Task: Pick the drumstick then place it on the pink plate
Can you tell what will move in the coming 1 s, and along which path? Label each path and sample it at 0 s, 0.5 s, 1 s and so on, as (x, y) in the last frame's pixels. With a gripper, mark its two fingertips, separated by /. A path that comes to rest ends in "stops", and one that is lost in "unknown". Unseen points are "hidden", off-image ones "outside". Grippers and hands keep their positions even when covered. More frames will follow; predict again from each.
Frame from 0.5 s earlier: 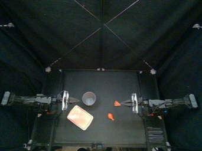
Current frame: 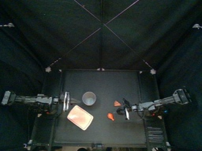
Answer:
right gripper: (117, 110)/(117, 112) (113, 115)/(111, 120) (114, 117)/(112, 121)

